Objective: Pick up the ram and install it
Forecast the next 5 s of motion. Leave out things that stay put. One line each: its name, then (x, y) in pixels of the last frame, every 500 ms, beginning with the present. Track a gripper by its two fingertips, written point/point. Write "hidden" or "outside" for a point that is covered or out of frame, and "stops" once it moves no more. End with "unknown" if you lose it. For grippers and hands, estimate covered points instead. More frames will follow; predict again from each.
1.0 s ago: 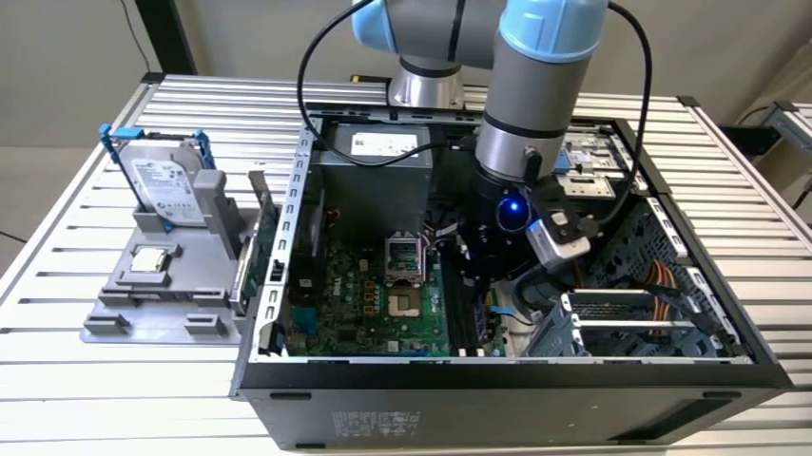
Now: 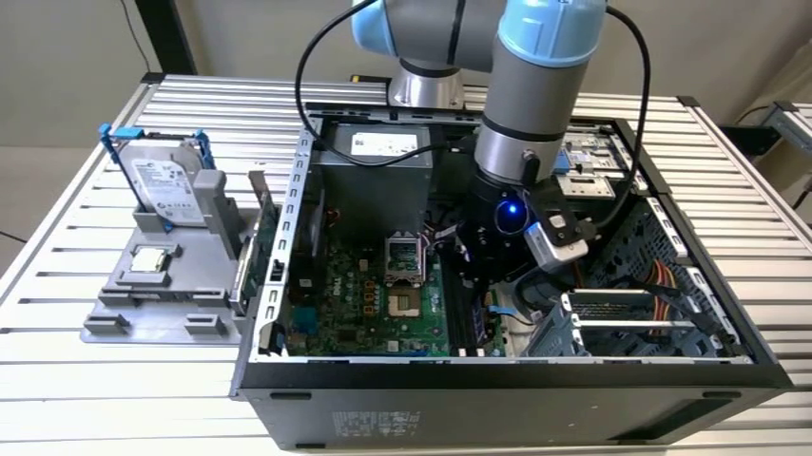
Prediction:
gripper: (476, 300)/(476, 300) (513, 294)/(443, 289) (515, 288)/(445, 282) (517, 282)/(446, 276) (518, 278)/(446, 271) (520, 273)/(446, 266) (520, 271)/(447, 263) (517, 263)/(445, 255) (514, 253)/(444, 245) (515, 247)/(444, 239) (516, 242)/(444, 233)

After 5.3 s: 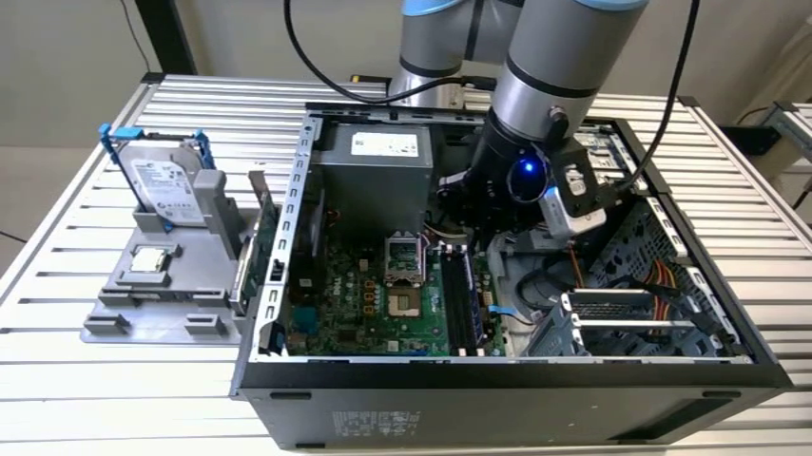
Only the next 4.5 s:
gripper: (516, 241)/(444, 233) (477, 244)/(477, 244) stops

